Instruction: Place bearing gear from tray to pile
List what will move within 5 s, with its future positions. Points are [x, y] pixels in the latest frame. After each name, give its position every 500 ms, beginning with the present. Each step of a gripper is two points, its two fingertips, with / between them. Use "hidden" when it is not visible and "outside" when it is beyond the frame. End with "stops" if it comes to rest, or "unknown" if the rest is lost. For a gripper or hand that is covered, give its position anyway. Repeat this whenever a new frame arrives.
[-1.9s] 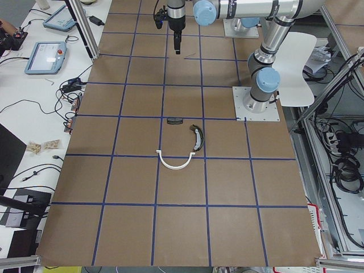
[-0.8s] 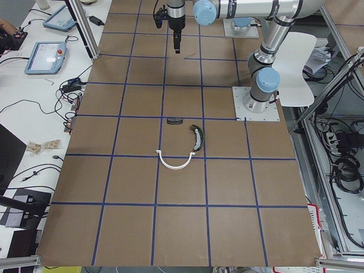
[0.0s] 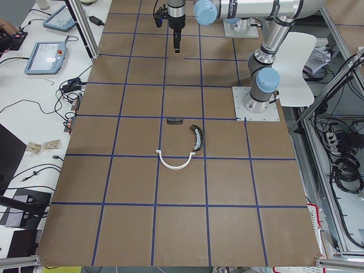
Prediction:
robot's right gripper: outside outside outside outside outside outside outside outside [168, 25]/[168, 23] [177, 54]/[177, 52] [176, 56]/[174, 51]

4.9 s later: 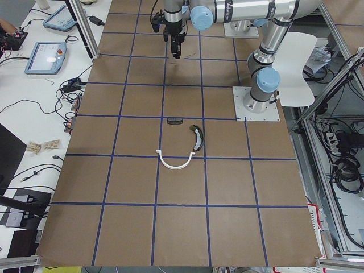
small black bearing gear: hidden hidden [176, 63] [176, 63] [176, 63] [176, 63] [176, 63] [175, 67] [170, 86] [164, 105] [171, 129]
robot's left gripper: [175, 59]/[176, 47] [175, 59]/[176, 48] [175, 54]/[176, 44] [175, 60]/[178, 50] [177, 64]/[180, 55] [176, 67]/[179, 60] [177, 66]/[178, 63] [172, 66]/[173, 63] [163, 78]/[164, 75] [167, 105]/[167, 102] [175, 131]/[176, 128]
robot's right gripper: [177, 59]/[177, 54] [170, 33]/[165, 25] [174, 4]/outside outside outside outside outside outside outside outside [168, 5]/[166, 4]

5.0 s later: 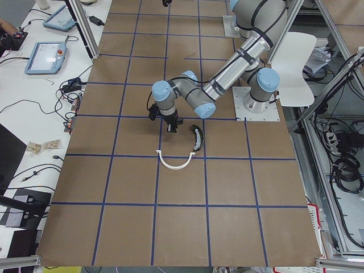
small black bearing gear: [166, 5] [172, 30] hidden hidden hidden hidden [183, 60] [183, 60] [183, 60] [183, 60] [176, 73]
robot's left gripper: [175, 132]/[176, 129] [176, 135]/[177, 131] [173, 136]/[176, 124] [166, 115]/[168, 103] [164, 90]/[166, 78] [171, 71]/[174, 61] [178, 66]/[181, 57] [179, 65]/[183, 56] [181, 66]/[185, 57] [181, 64]/[183, 61] [179, 62]/[180, 60]
robot's right gripper: [167, 7]/[165, 6] [174, 34]/[172, 32] [180, 55]/[180, 53] [178, 57]/[178, 53] [168, 33]/[167, 25] [172, 4]/outside outside stops

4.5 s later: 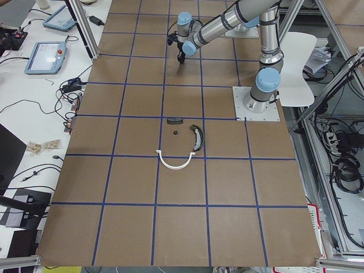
small black bearing gear: [183, 60] [176, 73] [169, 85] [162, 97] [167, 119] [172, 135] [174, 137] stops
robot's left gripper: [181, 64]/[183, 61] [179, 62]/[180, 60] [168, 72]/[169, 70] [163, 97]/[163, 94] [168, 122]/[168, 119] [174, 137]/[175, 133] [176, 139]/[176, 135] [175, 139]/[176, 135] [173, 141]/[175, 128] [166, 124]/[169, 110] [165, 93]/[167, 80]

